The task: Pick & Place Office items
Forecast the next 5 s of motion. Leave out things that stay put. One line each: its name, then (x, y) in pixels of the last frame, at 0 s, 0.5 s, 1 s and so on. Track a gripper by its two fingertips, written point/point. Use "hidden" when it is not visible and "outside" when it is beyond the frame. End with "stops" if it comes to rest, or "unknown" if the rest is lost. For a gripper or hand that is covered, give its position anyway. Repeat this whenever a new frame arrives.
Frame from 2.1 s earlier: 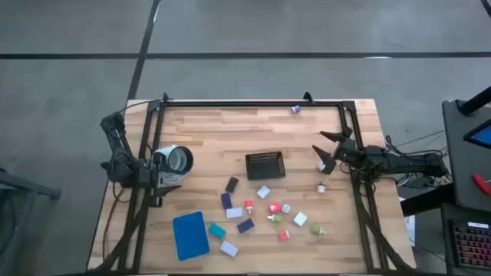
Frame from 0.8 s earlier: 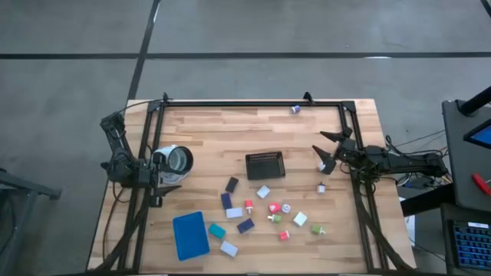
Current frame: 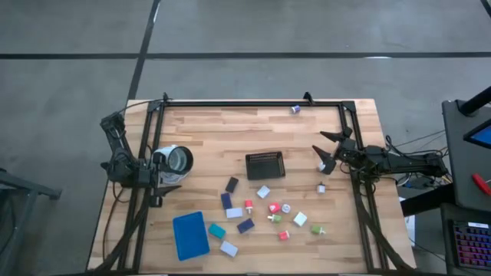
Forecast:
robot's right gripper: (313, 146)/(320, 133) (313, 146)/(320, 133) (313, 145)/(320, 133) (313, 146)/(320, 133) (313, 145)/(320, 133) (316, 139)/(324, 128) (313, 133)/(323, 125) (305, 131)/(318, 123) (295, 127)/(309, 118) (284, 127)/(298, 118) (285, 118)/(298, 112)

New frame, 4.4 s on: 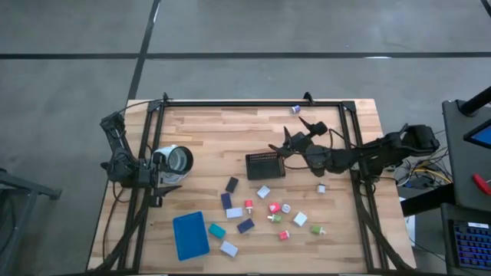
robot's right gripper: (285, 127)/(299, 117) (285, 121)/(298, 113) (284, 111)/(297, 106) (290, 108)/(302, 106) (289, 111)/(301, 108) (293, 108)/(304, 105) (292, 107)/(302, 104) (294, 106)/(305, 103) (293, 107)/(304, 105) (291, 108)/(301, 106) (288, 111)/(298, 108)

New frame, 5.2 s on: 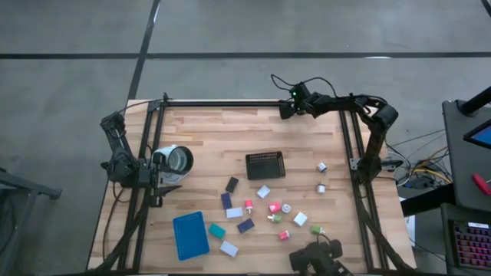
small purple and white bottle: hidden hidden hidden hidden hidden (272, 138) (268, 155) (267, 162) (268, 164) (269, 165) hidden
robot's right gripper: (288, 109)/(297, 107) (289, 109)/(297, 107) (290, 109)/(297, 107) (290, 102)/(297, 100) (276, 111)/(282, 106) (266, 147)/(270, 138) (264, 162)/(267, 154) (265, 169)/(268, 161) (265, 171)/(269, 164) stops

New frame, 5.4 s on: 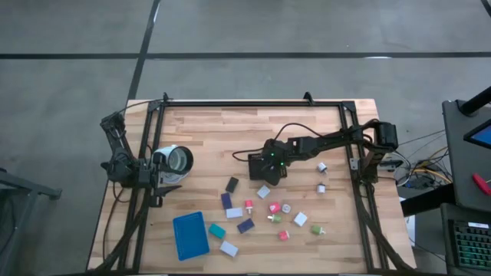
robot's right gripper: (263, 174)/(268, 162) (259, 169)/(264, 157) (267, 158)/(274, 144) (294, 162)/(307, 153) (311, 166)/(326, 159) (315, 173)/(329, 166) (313, 173)/(326, 167) (314, 173)/(326, 167) (315, 171)/(322, 168) (316, 171)/(321, 168) (312, 168)/(317, 166)

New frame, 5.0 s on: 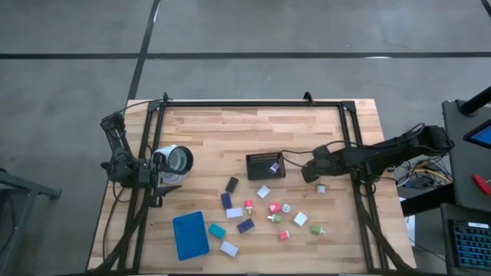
small white bottle with dark cap: hidden hidden (278, 157) (271, 162) (263, 167) (263, 169) (264, 170) (264, 170) hidden hidden (264, 172)
robot's right gripper: (312, 168)/(317, 166) (294, 161)/(299, 157) (278, 159)/(282, 154) (267, 170)/(270, 165) (263, 172)/(265, 167) (262, 175)/(264, 169) (263, 175)/(266, 170) (261, 175)/(265, 167) (261, 175)/(264, 166) (257, 155)/(262, 147) (282, 154)/(291, 148)

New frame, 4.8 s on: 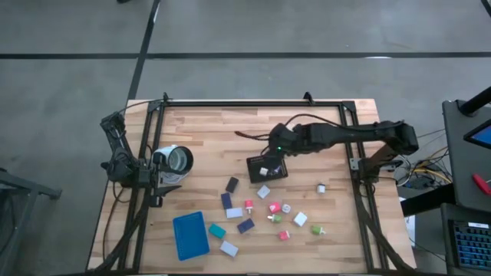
small white bottle with dark cap: (321, 188) (321, 188) hidden hidden hidden hidden hidden hidden hidden (290, 162) (275, 153)
robot's right gripper: (272, 150)/(280, 143) (297, 165)/(308, 161) (313, 177)/(324, 176) (317, 184)/(328, 184) (316, 186)/(326, 186) (315, 187)/(325, 187) (317, 187)/(323, 187) (315, 183)/(322, 183) (299, 170)/(305, 168) (285, 158)/(290, 154) (270, 152)/(274, 148)

